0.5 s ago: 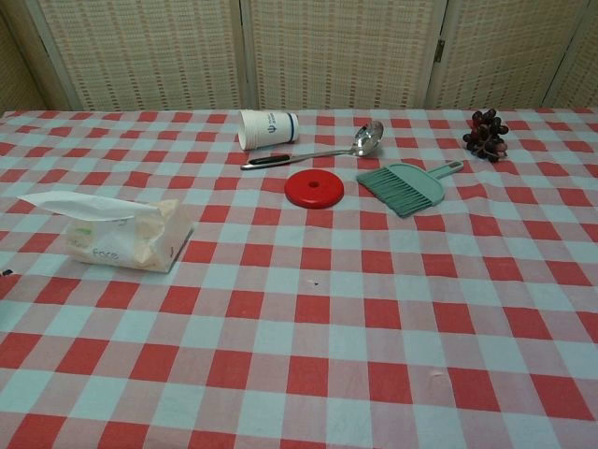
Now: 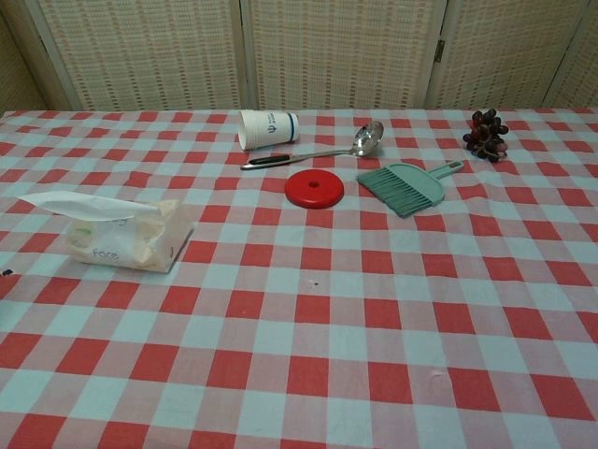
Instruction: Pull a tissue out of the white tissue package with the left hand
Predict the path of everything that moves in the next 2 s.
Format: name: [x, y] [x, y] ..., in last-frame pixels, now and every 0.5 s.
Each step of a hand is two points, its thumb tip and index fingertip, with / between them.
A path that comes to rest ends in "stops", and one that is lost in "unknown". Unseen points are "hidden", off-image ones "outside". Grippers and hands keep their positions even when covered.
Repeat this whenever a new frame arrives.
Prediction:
white tissue: [93, 208] [93, 208] [100, 206] [116, 190] [144, 158]
silver and black robot hand: outside [22, 227]/[62, 162] [81, 222]/[101, 180] [106, 188]/[108, 172] [134, 137]/[138, 121]

